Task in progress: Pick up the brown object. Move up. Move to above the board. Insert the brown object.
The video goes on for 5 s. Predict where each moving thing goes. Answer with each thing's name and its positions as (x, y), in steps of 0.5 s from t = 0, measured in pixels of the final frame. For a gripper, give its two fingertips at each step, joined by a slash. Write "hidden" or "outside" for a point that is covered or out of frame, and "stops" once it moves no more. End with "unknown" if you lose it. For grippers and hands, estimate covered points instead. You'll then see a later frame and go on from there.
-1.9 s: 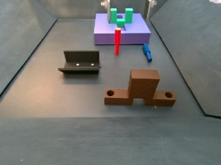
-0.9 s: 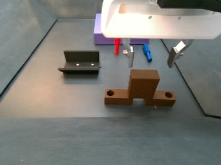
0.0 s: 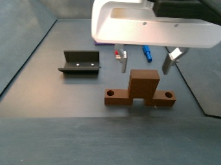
brown T-shaped block with two holes: (141, 90) (141, 90) (141, 90) (141, 90) (141, 90) (141, 89) (141, 89) (143, 83) (149, 56) (156, 28) (161, 6)
gripper: (124, 69)/(162, 72) (116, 72)/(153, 74) (120, 70)/(157, 71) (123, 76)/(159, 77) (123, 83)/(157, 84) (132, 84)/(147, 84) (134, 84)/(149, 84) (132, 83)/(147, 84) (131, 78)/(146, 79) (137, 47)/(156, 48) outside

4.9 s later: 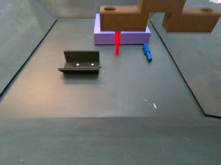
brown T-shaped block with two holes: (161, 6) hidden hidden hidden hidden hidden hidden hidden (125, 0) (121, 1) (121, 2)

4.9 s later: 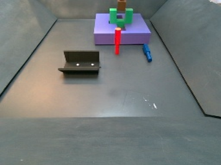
brown T-shaped block with two holes: (121, 2) (121, 4) (121, 7) (121, 9) (120, 11) (121, 10) (121, 12) (121, 14) (121, 15) stops
gripper: outside outside outside outside outside/(118, 2) outside/(121, 1) outside/(119, 2) (119, 2)/(120, 5) (119, 3)/(120, 6) (120, 5)/(120, 8) (120, 6)/(120, 9)

